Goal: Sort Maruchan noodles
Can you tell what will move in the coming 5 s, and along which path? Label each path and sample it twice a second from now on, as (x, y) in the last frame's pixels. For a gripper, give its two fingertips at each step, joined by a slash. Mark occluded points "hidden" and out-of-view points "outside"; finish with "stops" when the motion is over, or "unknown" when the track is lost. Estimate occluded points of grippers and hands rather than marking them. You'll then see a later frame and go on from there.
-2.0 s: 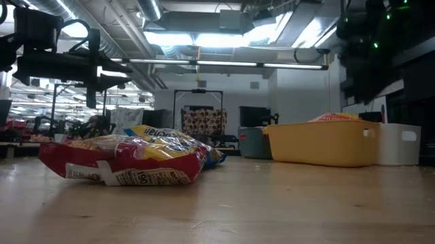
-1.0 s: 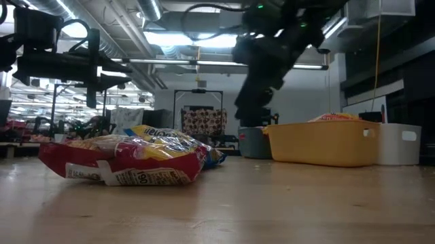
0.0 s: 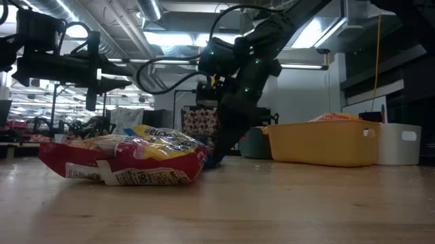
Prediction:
blue and yellow Maruchan noodle packet: (175, 146) (183, 146) (202, 150) (214, 153) (214, 153) (214, 153) (214, 153) (213, 153) (210, 153) (207, 153) (206, 153)
robot's left gripper: (132, 81)/(133, 75) (132, 82)/(133, 75) (133, 81)/(133, 74) (133, 80)/(133, 73) (146, 50)/(145, 43) (163, 75)/(163, 75) (174, 107)/(173, 107) (185, 132)/(185, 132) (186, 148)/(186, 148) (180, 134)/(180, 134) (184, 136)/(184, 136)
robot's right gripper: (214, 162)/(213, 163) (214, 166)/(214, 166) (234, 154)/(234, 154) (256, 128)/(256, 128) (266, 84)/(268, 88) (271, 40)/(277, 48) (248, 67)/(256, 80) (254, 92)/(262, 103) (255, 93)/(263, 104) (254, 111)/(269, 129) (253, 110)/(269, 129)

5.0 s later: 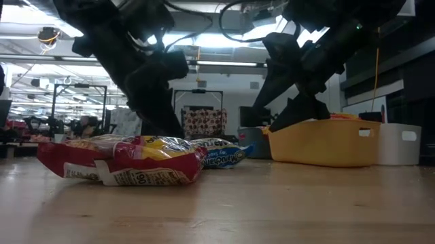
blue and yellow Maruchan noodle packet: (206, 153) (206, 153) (206, 153) (207, 153) (206, 153) (207, 152) (207, 153) (207, 153) (207, 153) (207, 152) (209, 133)
blue and yellow Maruchan noodle packet: hidden hidden hidden hidden (96, 147) (82, 149) stops
robot's left gripper: (184, 136)/(184, 136) (173, 125)/(173, 125) (169, 138)/(169, 138) (170, 150)/(170, 150) (164, 159)/(164, 159) (166, 166)/(166, 166) (165, 167)/(165, 167) (165, 167)/(165, 167) (167, 165)/(167, 165) (170, 153)/(170, 153) (166, 93)/(166, 93)
robot's right gripper: (253, 110)/(269, 129) (248, 98)/(261, 118) (246, 92)/(258, 110) (246, 93)/(259, 110) (249, 116)/(259, 129) (244, 112)/(249, 121) (240, 125)/(233, 128) (234, 146)/(227, 150) (235, 154)/(230, 159) (232, 155)/(232, 156) (230, 138)/(230, 138)

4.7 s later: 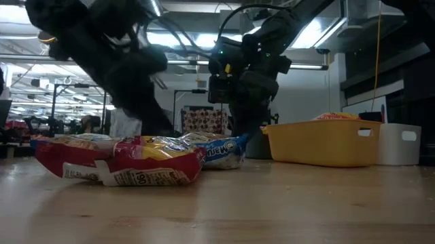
blue and yellow Maruchan noodle packet: (207, 151) (210, 121) (246, 93) (308, 95) (347, 107) (361, 117) (366, 126) (370, 132) (374, 138) stops
blue and yellow Maruchan noodle packet: (82, 149) (82, 149) (82, 149) (82, 149) (82, 149) (82, 149) (82, 149) (82, 149) (82, 149) (98, 148) (115, 147)
robot's left gripper: (172, 127)/(172, 127) (166, 72)/(166, 72) (164, 63)/(164, 63) (165, 66)/(165, 66) (166, 69)/(166, 69) (166, 69)/(166, 69) (166, 69)/(166, 69) (159, 67)/(159, 67) (96, 99)/(96, 99) (69, 133)/(69, 133) (85, 161)/(85, 161)
robot's right gripper: (232, 155)/(232, 155) (230, 118)/(230, 118) (261, 81)/(261, 81) (324, 79)/(324, 79) (366, 93)/(366, 93) (371, 105)/(371, 105) (368, 107)/(373, 106) (323, 87)/(330, 93) (271, 87)/(275, 95) (216, 89)/(219, 100) (189, 79)/(192, 88)

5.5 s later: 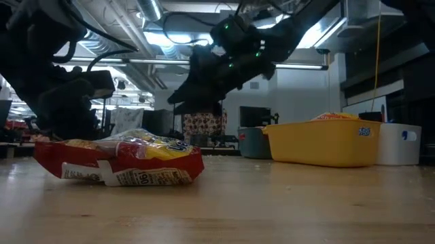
blue and yellow Maruchan noodle packet: (132, 146) (132, 147) (132, 147) (132, 148) (134, 147) (137, 139) (145, 130) (185, 89) (254, 72) (311, 82) (362, 96)
robot's left gripper: (98, 169)/(98, 169) (100, 168)/(100, 168) (101, 169)/(101, 169) (102, 169)/(102, 169) (106, 167)/(106, 167) (114, 162)/(114, 162) (116, 112)/(116, 112) (129, 48)/(129, 48) (129, 43)/(129, 43) (130, 45)/(130, 45) (133, 49)/(133, 49)
robot's right gripper: (170, 100)/(175, 110) (140, 107)/(153, 126) (128, 122)/(144, 142) (143, 120)/(159, 140) (129, 131)/(145, 153) (132, 135)/(137, 143) (138, 132)/(142, 140) (176, 74)/(177, 83) (254, 62)/(255, 70) (324, 81)/(327, 88) (357, 95)/(362, 99)

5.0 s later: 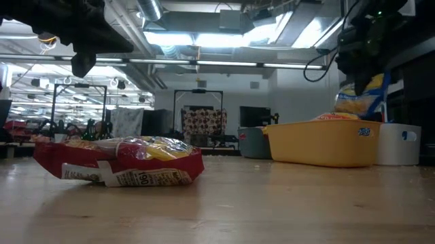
blue and yellow Maruchan noodle packet: (362, 96) (363, 104) (365, 109) (367, 110) (367, 110) (368, 110) (374, 115) (385, 123) (384, 122) (380, 121) (373, 121)
robot's left gripper: (133, 49)/(133, 49) (133, 49)/(133, 49) (132, 50)/(132, 50) (132, 51)/(132, 51) (132, 51)/(132, 51) (132, 51)/(132, 51) (131, 52)/(131, 52) (131, 53)/(131, 53) (129, 53)/(129, 53) (128, 56)/(128, 56) (128, 57)/(128, 57)
robot's right gripper: (357, 95)/(362, 99) (357, 102)/(362, 106) (362, 109)/(371, 110) (363, 110)/(373, 108) (356, 109)/(365, 109) (365, 109)/(373, 107) (359, 109)/(376, 107) (353, 110)/(370, 107) (355, 125)/(368, 118) (354, 124)/(360, 120) (344, 112)/(345, 112)

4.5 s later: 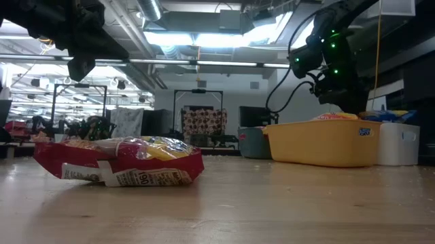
blue and yellow Maruchan noodle packet: (380, 121) (373, 121) (366, 120) (367, 119) (374, 119) (370, 120) stops
robot's left gripper: (128, 56)/(128, 56) (128, 57)/(128, 57) (128, 57)/(128, 57) (128, 58)/(128, 58) (129, 59)/(129, 59) (129, 55)/(129, 55) (116, 16)/(116, 16) (92, 71)/(87, 60) (104, 107)/(102, 94) (81, 117)/(74, 103) (66, 144)/(56, 134)
robot's right gripper: (354, 124)/(360, 120) (344, 112)/(345, 112) (340, 113)/(341, 113) (327, 93)/(330, 92) (343, 124)/(347, 123) (326, 90)/(330, 90) (298, 56)/(299, 61) (293, 82)/(293, 91) (248, 107)/(252, 122) (197, 114)/(218, 139) (195, 120)/(219, 144)

